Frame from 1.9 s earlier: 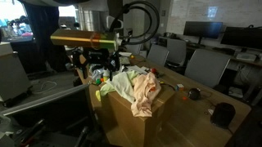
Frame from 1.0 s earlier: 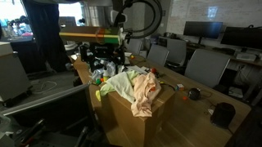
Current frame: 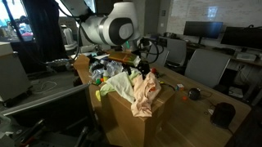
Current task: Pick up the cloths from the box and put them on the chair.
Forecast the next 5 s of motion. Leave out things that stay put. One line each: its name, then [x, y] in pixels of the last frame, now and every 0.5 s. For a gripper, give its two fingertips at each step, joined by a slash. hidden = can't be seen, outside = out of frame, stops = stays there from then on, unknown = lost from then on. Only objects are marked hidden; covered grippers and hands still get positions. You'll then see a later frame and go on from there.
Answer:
peach cloth: [145, 92] [145, 92] [145, 92] [145, 92] [145, 93] [146, 93] [146, 93] [145, 91] [144, 88] [141, 87] [138, 87]
gripper: [144, 78]/[130, 75] [146, 92]/[134, 86] [146, 101]/[135, 93] [146, 105]/[135, 97] [144, 108]/[133, 100] [146, 109]/[135, 101] [145, 108]/[139, 104] [141, 103]/[140, 102] [140, 92]/[138, 91] [133, 81]/[131, 80] [132, 67]/[130, 67]

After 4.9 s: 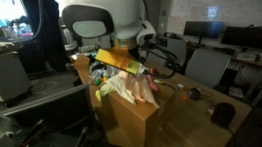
peach cloth: [138, 87] [136, 85] [126, 90] [117, 96] [88, 100] [69, 101] [60, 97] [54, 96] [51, 95] [51, 95] [53, 98]
gripper: [132, 69]/[130, 69] [135, 53]/[133, 52] [121, 64]/[119, 64] [105, 77]/[103, 77] [85, 76]/[82, 76] [66, 74]/[63, 74] [55, 72]/[52, 72] [42, 71]/[40, 71] [39, 68]/[36, 68] [43, 65]/[41, 65] [46, 72]/[44, 72]

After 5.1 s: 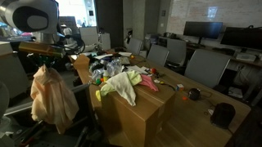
peach cloth: [53, 98] [53, 96] [53, 95] [55, 101] [56, 106] stops
gripper: [46, 73]/[44, 72] [44, 69]/[42, 69] [46, 65]/[44, 65] [48, 70]/[43, 69] [58, 73]/[43, 74] [85, 69]/[71, 72] [109, 67]/[96, 69] [121, 70]/[109, 69] [131, 81]/[120, 78] [132, 89]/[122, 84] [135, 94]/[125, 87]

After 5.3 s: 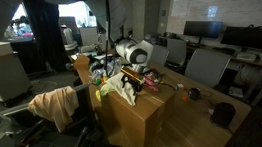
pale mint-white cloth: [123, 86] [123, 87] [122, 87] [121, 86] [122, 84] [124, 81] [123, 79] [122, 83] [121, 81] [114, 80] [88, 99]
gripper: [134, 95]/[123, 89] [129, 96]/[118, 90] [129, 98]/[119, 94] [125, 97]/[122, 96] [129, 92]/[129, 92] [135, 81]/[135, 81] [131, 71]/[131, 71] [123, 67]/[123, 67] [118, 60]/[118, 60] [111, 58]/[111, 58] [91, 72]/[91, 72]

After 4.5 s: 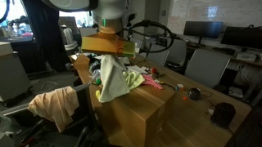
pale mint-white cloth: [113, 80] [87, 101] [77, 102] [68, 102] [61, 101] [59, 98] [56, 97] [53, 99] [52, 100] [52, 101] [53, 103]
gripper: [110, 59]/[110, 59] [89, 73]/[89, 73] [73, 80]/[73, 80] [61, 79]/[61, 79] [56, 76]/[56, 76] [49, 70]/[49, 70] [45, 69]/[45, 69] [46, 73]/[46, 73] [51, 70]/[51, 70] [53, 76]/[53, 76] [67, 82]/[59, 84]

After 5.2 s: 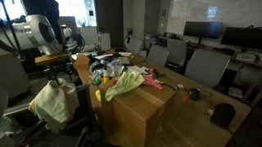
gripper: [71, 80]/[60, 84] [79, 75]/[64, 81] [97, 64]/[84, 68] [111, 58]/[99, 61] [117, 58]/[105, 58] [123, 61]/[112, 59] [126, 65]/[116, 64] [130, 71]/[120, 68] [129, 73]/[119, 69] [125, 77]/[115, 73] [125, 79]/[115, 75]

